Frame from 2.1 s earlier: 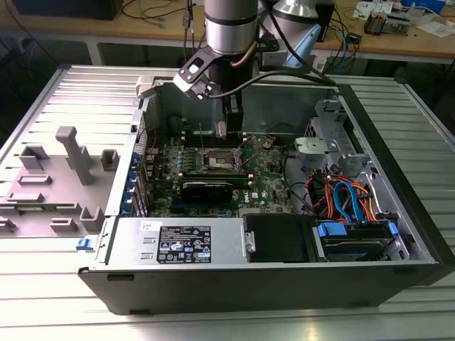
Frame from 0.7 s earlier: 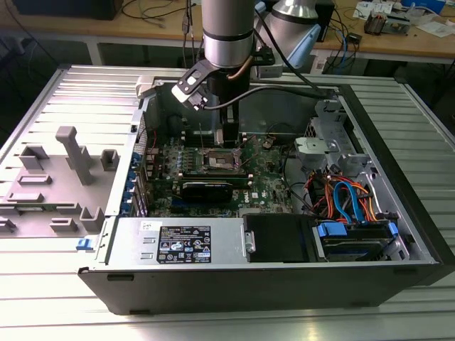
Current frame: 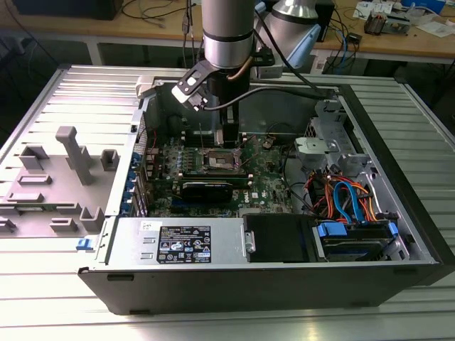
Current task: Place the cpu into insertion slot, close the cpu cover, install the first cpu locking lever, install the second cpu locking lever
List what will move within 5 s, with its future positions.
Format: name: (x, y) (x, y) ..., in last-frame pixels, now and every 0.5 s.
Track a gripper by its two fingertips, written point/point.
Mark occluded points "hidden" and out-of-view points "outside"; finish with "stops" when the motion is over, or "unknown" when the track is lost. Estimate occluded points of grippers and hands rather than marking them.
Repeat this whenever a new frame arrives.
square silver CPU: (227, 138) (227, 140) (226, 143) (225, 147) (223, 151) (223, 154) stops
gripper: (229, 147)/(228, 132) (229, 149)/(227, 134) (228, 151)/(227, 136) (227, 155)/(226, 140) (225, 158)/(223, 144) (224, 162)/(222, 148) stops

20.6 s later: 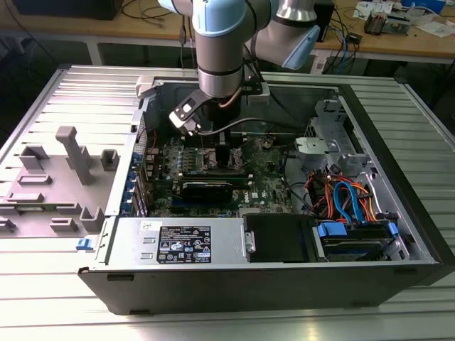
gripper: (223, 167)/(222, 148) (222, 162)/(222, 148) (222, 156)/(222, 152) (222, 154)/(222, 154) (222, 154)/(222, 154) (222, 154)/(222, 154) (222, 154)/(222, 154) (222, 152)/(222, 151) (222, 145)/(222, 145) (220, 144)/(220, 144) (220, 142)/(220, 141)

